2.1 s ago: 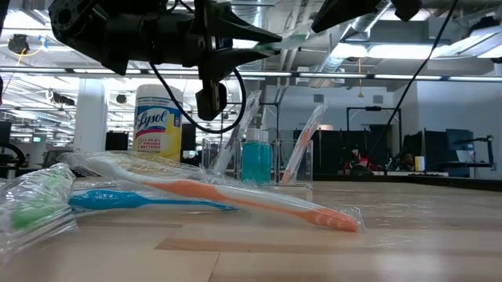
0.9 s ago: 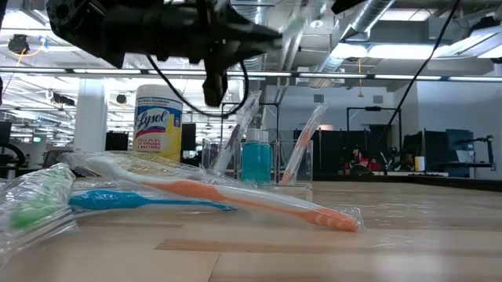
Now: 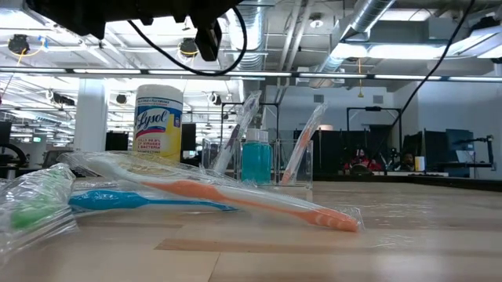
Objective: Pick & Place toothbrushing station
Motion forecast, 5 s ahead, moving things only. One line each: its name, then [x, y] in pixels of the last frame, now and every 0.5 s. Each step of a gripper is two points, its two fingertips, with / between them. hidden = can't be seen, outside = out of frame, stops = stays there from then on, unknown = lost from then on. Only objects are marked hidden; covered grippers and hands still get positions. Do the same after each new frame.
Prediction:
wrapped green toothbrush: hidden hidden hidden [251, 2] [253, 2] [257, 5] [267, 11] [275, 33] [282, 54] [287, 71] [287, 89]
robot's left gripper: outside outside outside outside outside [264, 6]/outside [263, 15]/[263, 0] [252, 28]/[252, 15] [248, 37]/[248, 25] stops
robot's right gripper: outside outside outside outside outside outside outside [280, 5]/[280, 5] [279, 47]/[279, 47] [284, 68]/[284, 68] [280, 85]/[280, 85]

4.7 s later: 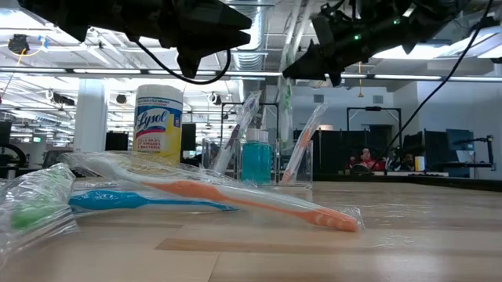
wrapped green toothbrush: [289, 77] [285, 96] [282, 116] [279, 132] stops
robot's left gripper: [248, 37]/[248, 25] [248, 37]/[248, 25] [248, 37]/[248, 25] [248, 37]/[248, 25] [248, 37]/[248, 25] [248, 37]/[248, 25] [247, 36]/[246, 23] [227, 21]/[220, 4] [182, 47]/[169, 28] [121, 105]/[103, 92] [117, 129]/[101, 121]
robot's right gripper: [284, 74]/[284, 74] [277, 97]/[277, 97] [275, 114]/[276, 114] [276, 115]/[278, 117] [278, 107]/[281, 109] [280, 100]/[287, 106] [293, 76]/[296, 84] [306, 47]/[303, 60] [320, 31]/[312, 47] stops

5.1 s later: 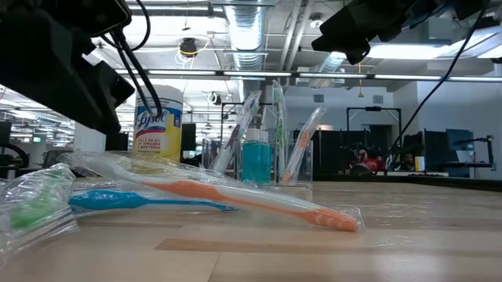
wrapped orange toothbrush: [216, 193] [223, 198] [230, 204] [239, 215] [248, 219] [256, 219] [265, 145] [285, 64] [303, 49] [297, 43] [291, 37]
wrapped green toothbrush: [36, 202] [65, 202] [78, 203] [94, 204] [92, 206] [85, 207] stops
robot's left gripper: [115, 132]/[98, 125] [104, 164]/[86, 159] [106, 172]/[76, 163] [111, 170]/[85, 162] [110, 175]/[87, 167] [105, 167]/[103, 167] [132, 116]/[132, 116] [186, 54]/[186, 54] [229, 19]/[229, 19] [237, 9]/[237, 9] [234, 17]/[234, 17]
robot's right gripper: [320, 31]/[313, 46] [321, 32]/[313, 47] [321, 33]/[314, 46] [321, 33]/[314, 46] [320, 33]/[314, 46] [320, 34]/[314, 46] [320, 35]/[314, 46] [320, 33]/[315, 46] [322, 23]/[316, 39] [297, 15]/[291, 35] [258, 14]/[253, 36]

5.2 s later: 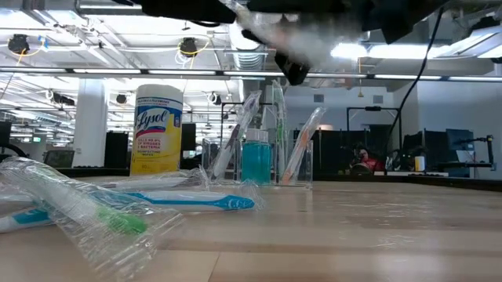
wrapped orange toothbrush: [289, 35] [286, 76] [285, 82] [290, 78] [296, 71] [292, 75] [287, 86] [286, 90] [290, 99] [295, 108] [294, 117]
robot's left gripper: [232, 20]/[232, 20] [232, 20]/[232, 20] [232, 18]/[232, 18] [231, 22]/[231, 22] [226, 0]/outside [226, 2]/outside [225, 1]/outside [219, 19]/[219, 12] stops
robot's right gripper: [249, 9]/[244, 33] [252, 29]/[251, 33] [252, 37]/[252, 37] [254, 37]/[254, 37] [274, 31]/[274, 31] [279, 41]/[279, 41] [278, 56]/[278, 56] [276, 57]/[276, 57] [284, 65]/[284, 65] [294, 80]/[294, 80] [294, 93]/[294, 93]

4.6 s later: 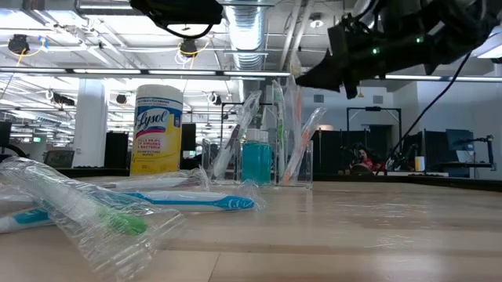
wrapped orange toothbrush: [296, 110] [294, 119] [292, 128] [292, 132] [293, 132] [297, 133] [301, 134] stops
robot's left gripper: [220, 19]/[220, 12] [220, 18]/[220, 11] [220, 18]/[220, 12] [220, 18]/[220, 12] [220, 19]/[220, 11] [220, 19]/[220, 11] [219, 17]/[219, 8] [183, 50]/[172, 35] [99, 113]/[77, 100] [65, 162]/[45, 152] [32, 171]/[8, 157]
robot's right gripper: [296, 81]/[296, 81] [292, 96]/[292, 96] [289, 107]/[289, 108] [289, 108]/[290, 109] [288, 108]/[292, 112] [299, 92]/[304, 97] [310, 71]/[314, 77] [319, 51]/[319, 60] [324, 49]/[322, 58] [316, 61]/[315, 69] [304, 72]/[304, 78]

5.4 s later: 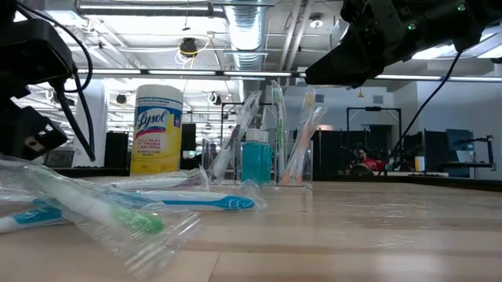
wrapped green toothbrush: [90, 206] [90, 206] [90, 206] [87, 205] [101, 201] [169, 157] [217, 86] [270, 49] [297, 66] [302, 68] [301, 68]
robot's left gripper: [8, 172]/outside [7, 173]/outside outside outside [31, 151]/[31, 151] [135, 83]/[135, 83] [205, 3]/[205, 3] outside [272, 4]/[272, 4] [279, 1]/[279, 1] [279, 1]/[279, 1]
robot's right gripper: [306, 75]/[305, 81] [306, 74]/[305, 80] [306, 74]/[305, 80] [306, 74]/[305, 80] [305, 73]/[305, 79] [305, 66]/[304, 73] [306, 39]/[302, 51] [306, 22]/[300, 37] [305, 17]/[299, 32] [306, 18]/[301, 33] [302, 18]/[296, 34]

